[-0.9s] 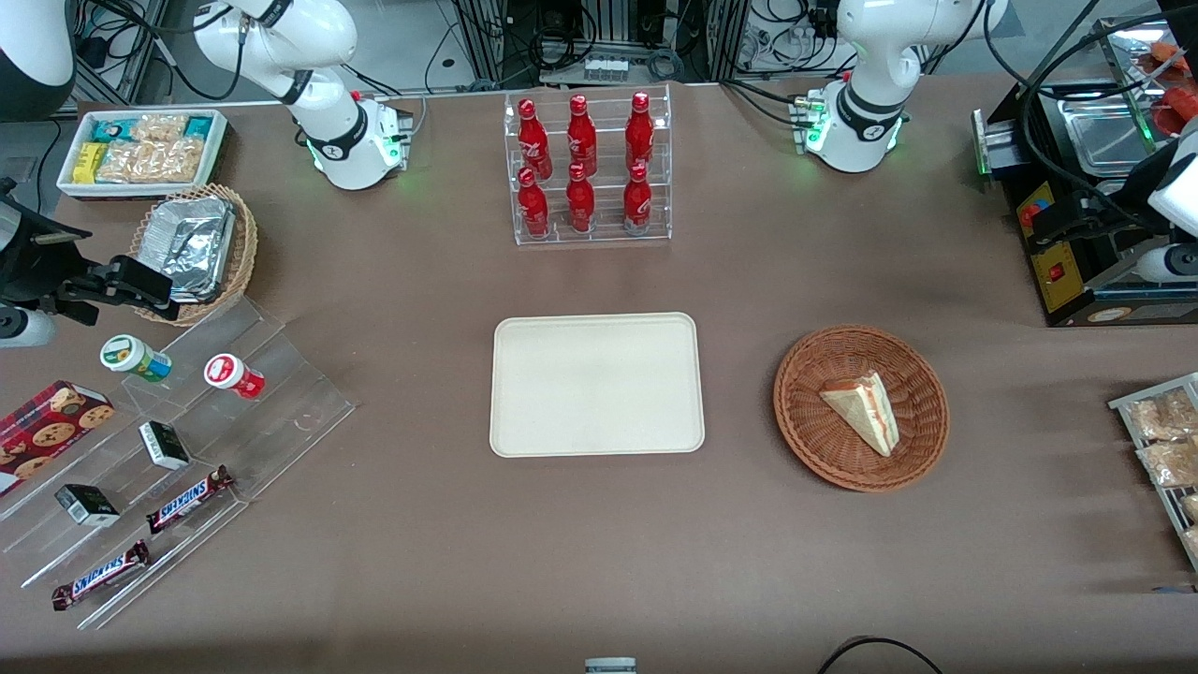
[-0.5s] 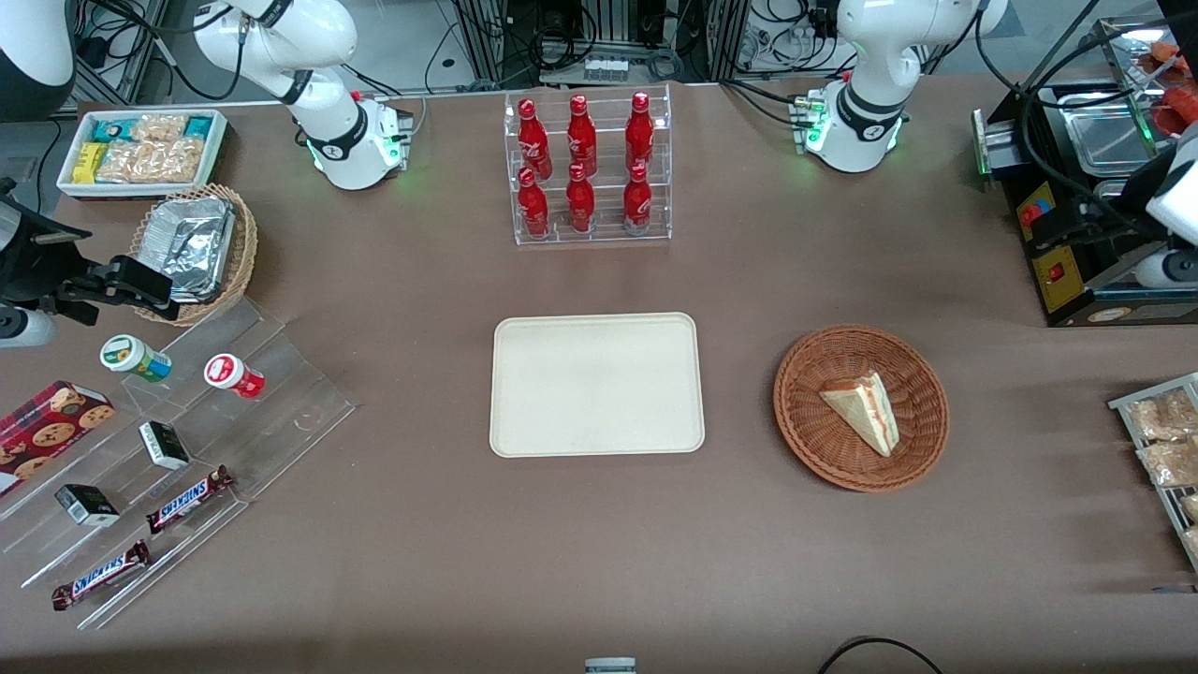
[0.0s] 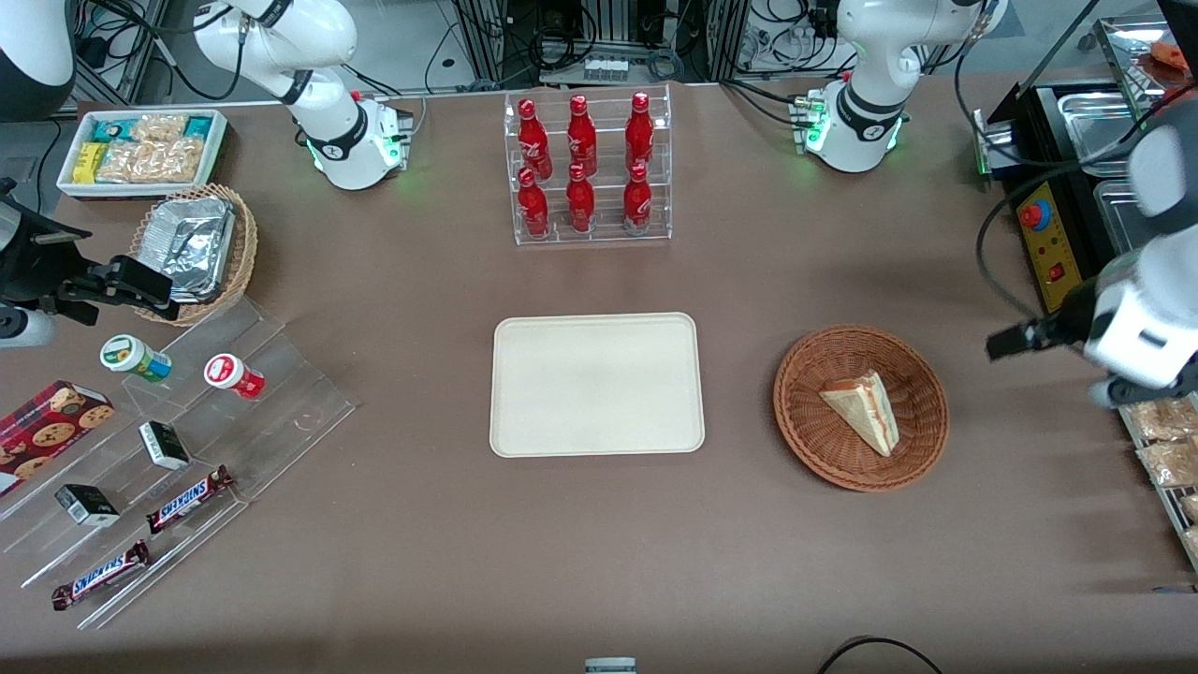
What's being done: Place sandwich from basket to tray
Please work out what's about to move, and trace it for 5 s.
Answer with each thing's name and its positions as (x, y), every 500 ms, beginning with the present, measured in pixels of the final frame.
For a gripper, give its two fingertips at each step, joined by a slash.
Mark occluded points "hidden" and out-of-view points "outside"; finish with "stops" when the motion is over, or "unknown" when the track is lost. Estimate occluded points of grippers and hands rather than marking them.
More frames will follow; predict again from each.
triangular sandwich: (863, 412) (863, 412) (863, 412) (863, 412) (863, 412) (849, 404) (820, 388) (734, 380) (641, 374) (582, 368) (580, 367)
gripper: (993, 349)/(1060, 335) (904, 404)/(947, 369) (867, 401)/(904, 365) (860, 405)/(893, 370) (852, 411)/(884, 376) (862, 408)/(873, 395) (825, 363)/(833, 358) (697, 346)/(706, 343) (604, 353)/(612, 352) (575, 348)/(583, 347) (571, 350)/(593, 348)

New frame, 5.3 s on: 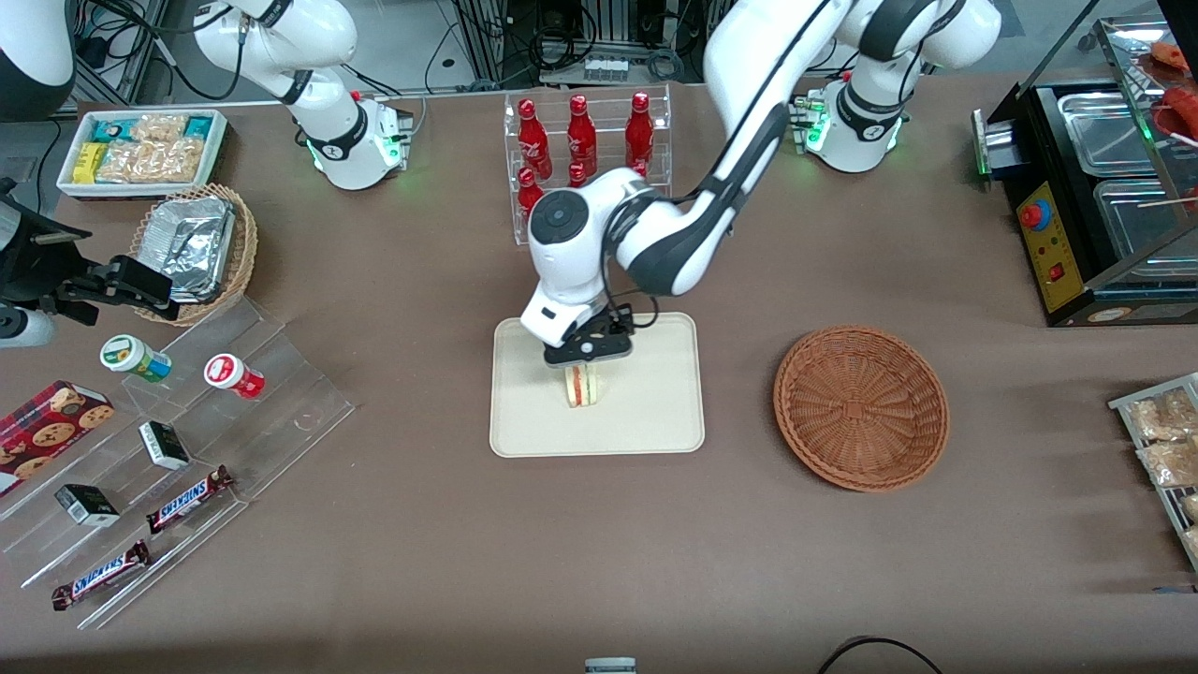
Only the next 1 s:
gripper: (570, 352)/(616, 344) (666, 336)/(726, 311) (857, 314)/(927, 291)

